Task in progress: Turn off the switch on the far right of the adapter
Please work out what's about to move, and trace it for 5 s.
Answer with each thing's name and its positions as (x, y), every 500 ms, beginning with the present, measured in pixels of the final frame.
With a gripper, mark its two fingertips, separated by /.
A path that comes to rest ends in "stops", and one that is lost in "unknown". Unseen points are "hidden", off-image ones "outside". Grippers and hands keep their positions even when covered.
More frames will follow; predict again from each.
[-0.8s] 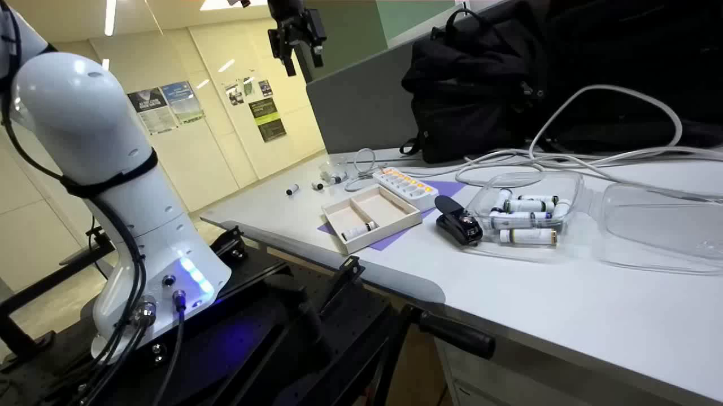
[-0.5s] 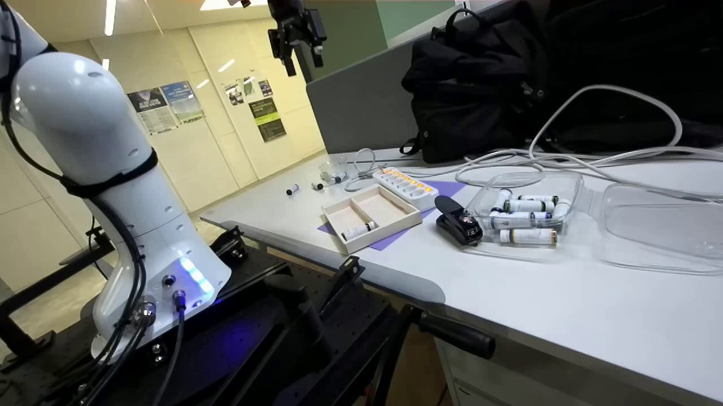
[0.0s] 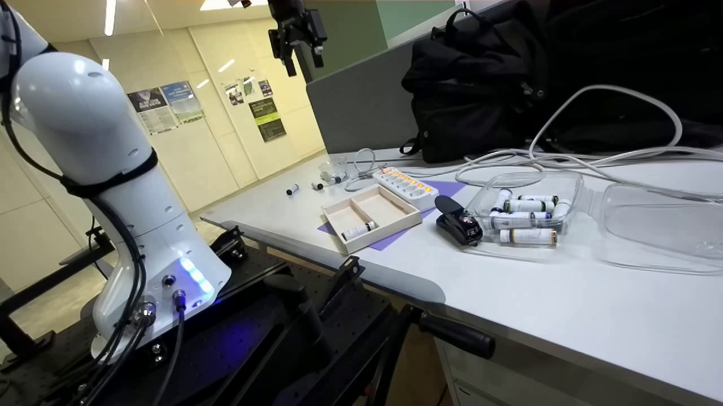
gripper: (320, 66)/(295, 75) (350, 90)/(330, 92) (389, 120)/(381, 120) (403, 132)/(403, 132) (403, 131)/(402, 131) (409, 138)/(409, 138) (429, 150)/(429, 150) (432, 169)/(431, 169) (429, 176)/(429, 176) (431, 183)/(431, 183) (432, 185)/(432, 185)

